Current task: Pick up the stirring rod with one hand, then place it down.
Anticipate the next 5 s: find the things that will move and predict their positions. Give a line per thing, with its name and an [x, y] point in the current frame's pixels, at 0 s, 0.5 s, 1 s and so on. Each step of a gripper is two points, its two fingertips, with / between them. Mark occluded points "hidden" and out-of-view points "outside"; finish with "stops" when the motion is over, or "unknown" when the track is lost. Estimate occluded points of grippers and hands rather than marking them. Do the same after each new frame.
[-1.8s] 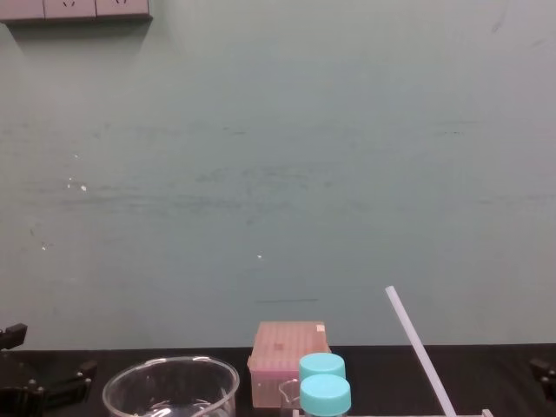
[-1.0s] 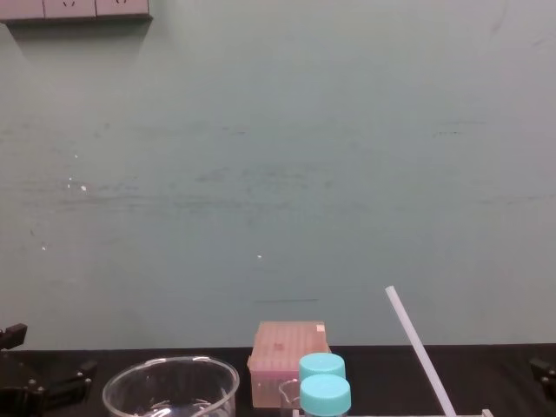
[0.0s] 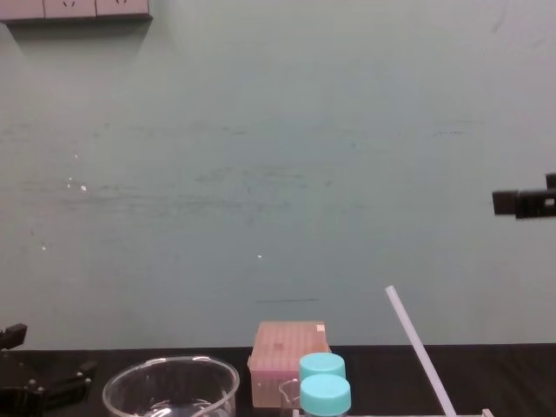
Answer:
white stirring rod: [449, 412] [449, 412] [449, 412] [449, 412] [449, 412] [449, 412] [449, 412] [449, 412] [450, 411] [452, 410] [450, 360]
right gripper: [495, 203]/[549, 183] [497, 248]/[537, 236] [450, 311]/[492, 298] [420, 346]/[480, 321] [399, 356]/[459, 329] [382, 365]/[442, 335] [380, 369]/[438, 339] [384, 367]/[433, 341] [393, 362]/[426, 344] [407, 354]/[416, 348] [415, 299]/[423, 295]

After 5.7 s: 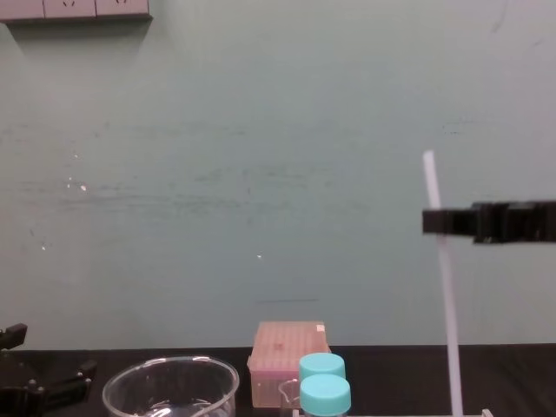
white stirring rod: [448, 290] [469, 210] [466, 199] [465, 210] [465, 211] [465, 211] [465, 211] [465, 211] [465, 211] [464, 207] [459, 184]
right gripper: [425, 222]/[432, 220] [455, 152]/[463, 150] [451, 148]/[460, 146] [449, 161]/[458, 158] [448, 161]/[457, 159] [448, 161]/[457, 159] [448, 161]/[457, 159] [448, 161]/[457, 159] [448, 161]/[457, 159] [448, 156]/[456, 155] [444, 133]/[453, 132]

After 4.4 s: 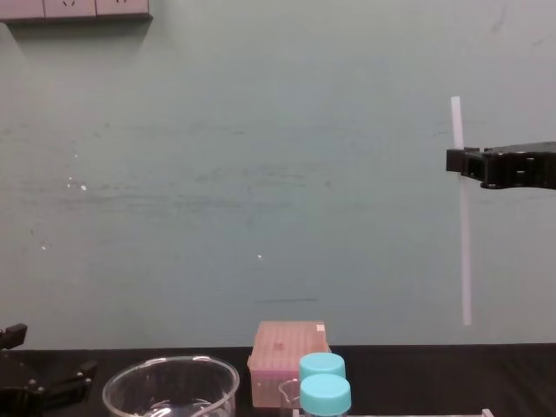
white stirring rod: [465, 211] [460, 189] [453, 152] [455, 187] [474, 281] [478, 317] [477, 350] [471, 378] [469, 401] [477, 411] [462, 412]
right gripper: [448, 161]/[457, 159] [445, 138]/[454, 137] [441, 97]/[450, 97] [441, 120]/[450, 120] [457, 209]/[467, 208] [457, 246]/[468, 242] [455, 279]/[466, 275] [448, 308]/[459, 303] [444, 332]/[455, 326] [444, 344]/[456, 339] [436, 348]/[455, 335]

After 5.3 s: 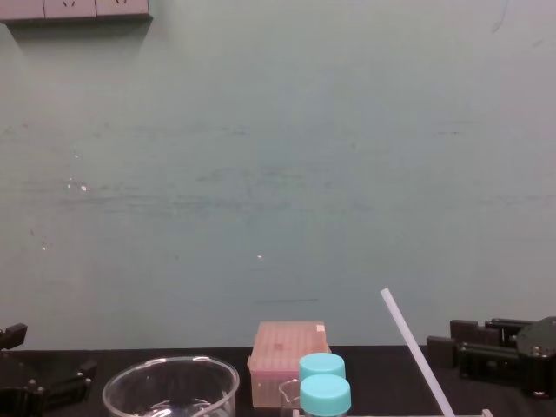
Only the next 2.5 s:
right gripper: [429, 350]/[453, 332] [432, 263]/[475, 248] [435, 176]/[496, 164] [502, 258]/[521, 253] [517, 285]/[525, 281] [516, 284]/[523, 280]

